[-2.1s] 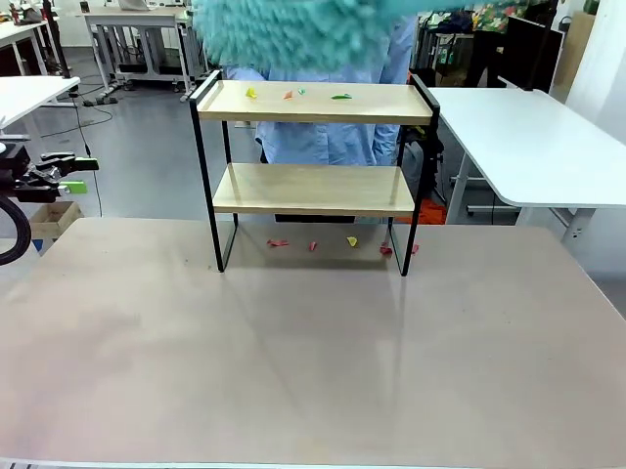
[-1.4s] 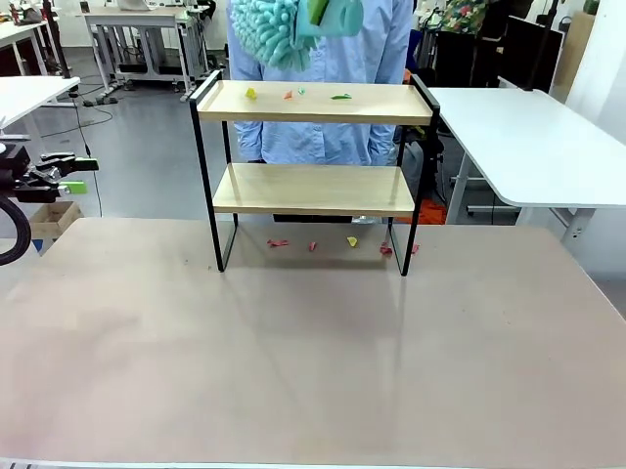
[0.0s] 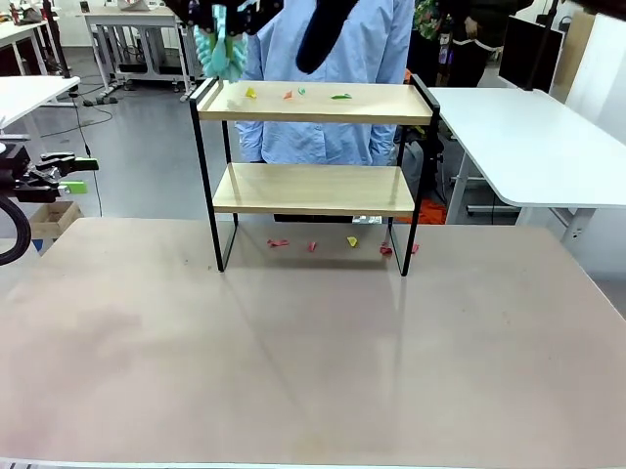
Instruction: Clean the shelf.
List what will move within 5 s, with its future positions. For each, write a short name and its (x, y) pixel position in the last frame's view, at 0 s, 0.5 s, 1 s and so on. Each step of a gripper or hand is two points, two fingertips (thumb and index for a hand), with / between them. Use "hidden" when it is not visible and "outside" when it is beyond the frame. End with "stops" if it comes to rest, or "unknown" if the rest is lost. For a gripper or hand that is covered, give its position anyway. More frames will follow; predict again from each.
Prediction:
turquoise microfiber duster: (221, 41) (213, 65) (216, 77) (239, 81) (326, 88) (391, 97) (422, 94) (406, 78) (347, 47) (323, 167) (368, 242)
yellow paper scrap: (250, 93) (250, 93) (250, 93) (267, 93) (352, 94) (420, 125) (437, 254) stops
orange paper scrap: (288, 95) (288, 95) (288, 95) (297, 95) (351, 99) (415, 126) (435, 240) stops
small teal paper scrap: (301, 91) (301, 91) (301, 91) (301, 91) hidden hidden hidden (407, 233) stops
green paper scrap: (341, 97) (341, 97) (341, 97) (343, 97) (350, 97) hidden (437, 251) stops
robot's right gripper: (227, 52)/(217, 50) (214, 73)/(205, 71) (212, 93)/(203, 91) (230, 99)/(222, 98) (314, 108)/(306, 106) (402, 122)/(394, 121) (437, 117)/(428, 116) (419, 97)/(410, 95) (388, 67)/(379, 64) (387, 166)/(382, 167) (457, 239)/(454, 243)

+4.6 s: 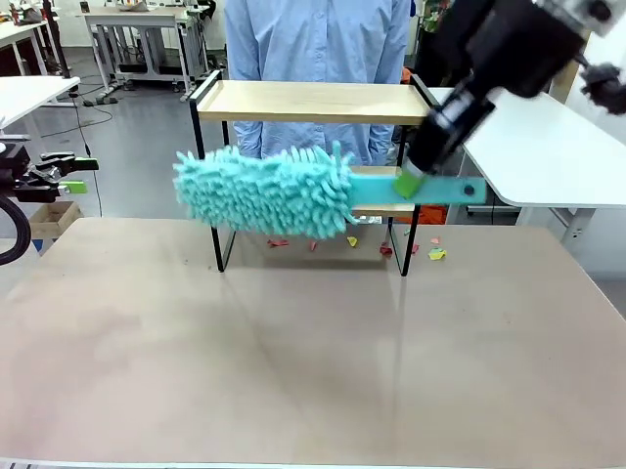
turquoise microfiber duster: (318, 191) (380, 254) (430, 305) (430, 307) (429, 306) (429, 306) (429, 306) (429, 306) (405, 299) (381, 292) (320, 287)
human hand: outside outside outside outside outside (318, 186)/(318, 202) (321, 215)/(323, 232) (320, 215)/(322, 232) (330, 199)/(332, 216) (340, 183)/(343, 200) outside
robot's right gripper: (400, 184)/(395, 186) (475, 252)/(472, 257) (523, 299)/(521, 305) (521, 297)/(519, 302) (521, 296)/(519, 301) (521, 296)/(519, 301) (521, 296)/(519, 301) (521, 296)/(519, 301) (521, 296)/(519, 301) (481, 291)/(478, 296) (372, 313)/(364, 316)

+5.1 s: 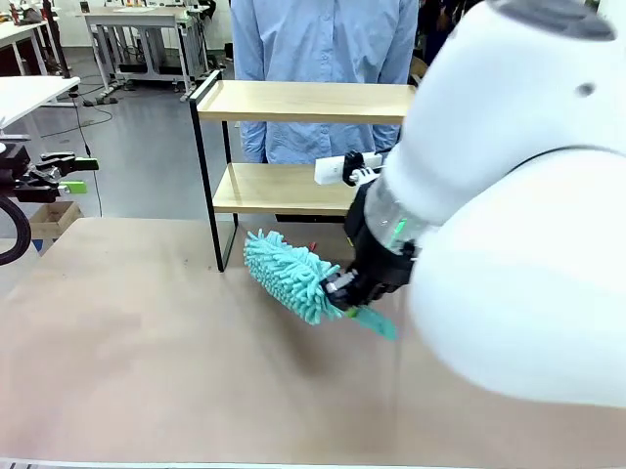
turquoise microfiber duster: (311, 283) (305, 282) (291, 281) (275, 268) (266, 250) (253, 250) (243, 251) (249, 256) (282, 254) (315, 252) (368, 246)
robot's right gripper: (358, 310)/(350, 313) (343, 308)/(335, 310) (329, 312)/(321, 313) (288, 291)/(280, 291) (272, 274)/(265, 273) (260, 283)/(253, 282) (225, 283)/(219, 283) (226, 290)/(220, 289) (255, 280)/(248, 278) (308, 289)/(303, 287) (364, 283)/(358, 281)

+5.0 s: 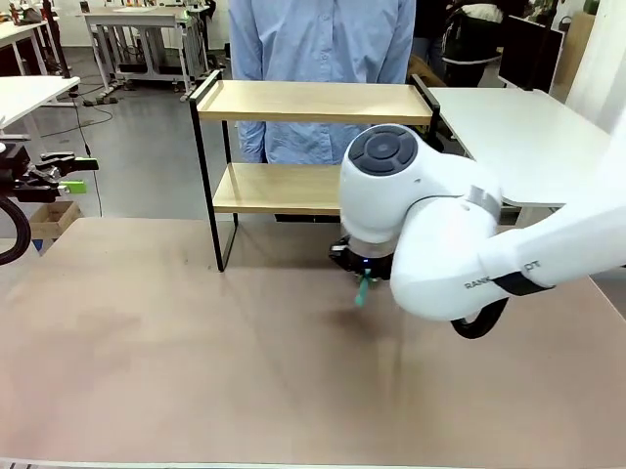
turquoise microfiber duster: (368, 246) (388, 240) (379, 243) (370, 245) (375, 260) (390, 282) (405, 295) (419, 296) (430, 294) (425, 279) (421, 264)
robot's right gripper: (364, 283)/(358, 281) (405, 275)/(398, 274) (403, 276)/(396, 275) (386, 261)/(379, 261) (376, 273)/(369, 274) (412, 295)/(406, 296) (500, 299)/(494, 301) (513, 301)/(508, 304) (513, 303)/(508, 305) (513, 303)/(508, 305) (515, 283)/(511, 285)

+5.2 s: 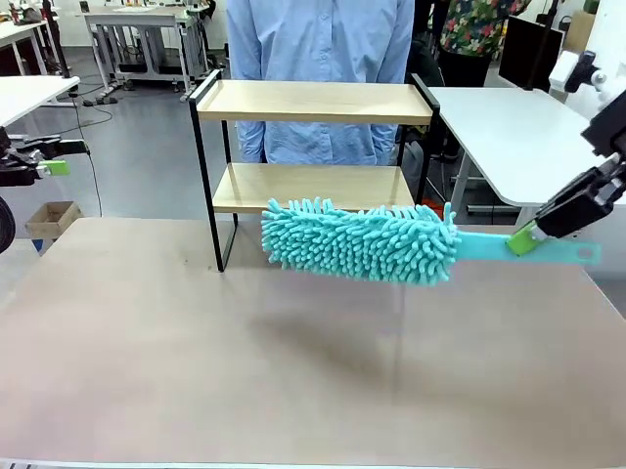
turquoise microfiber duster: (413, 243) (393, 203) (395, 212) (376, 211) (352, 218) (353, 220) (354, 223) (354, 223) (354, 223) (356, 227) (356, 228)
robot's left gripper: (69, 171)/(84, 150) (82, 177)/(108, 163) (98, 192)/(119, 179) (129, 211)/(149, 193) (147, 214)/(164, 191) (185, 224)/(197, 198) (211, 236)/(226, 207) (250, 241)/(260, 211) (278, 238)/(284, 215) (282, 237)/(286, 221) (284, 233)/(286, 227)
robot's right gripper: (512, 252)/(510, 254) (499, 211)/(500, 214) (500, 213)/(501, 216) (481, 212)/(482, 215) (462, 216)/(465, 219) stops

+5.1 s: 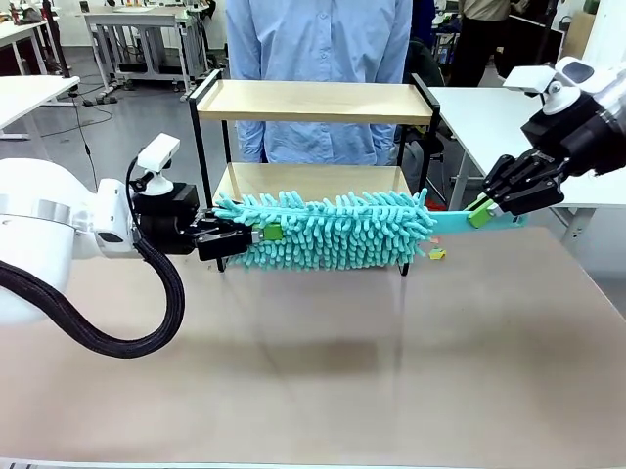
turquoise microfiber duster: (356, 229) (359, 231) (361, 234) (355, 222) (346, 207) (273, 157) (156, 85) (75, 67) (35, 86) (60, 118) (86, 149)
robot's left gripper: (284, 233)/(286, 227) (284, 233)/(285, 227) (284, 234)/(286, 228) (285, 233)/(286, 228) (284, 233)/(286, 227) (233, 137)/(233, 134) (130, 54)/(128, 53) (21, 51)/(14, 51) outside (59, 138)/(50, 139) (67, 153)/(59, 153)
robot's right gripper: (465, 220)/(468, 223) (464, 205)/(487, 226) (501, 131)/(516, 142) (602, 56)/(608, 57) stops

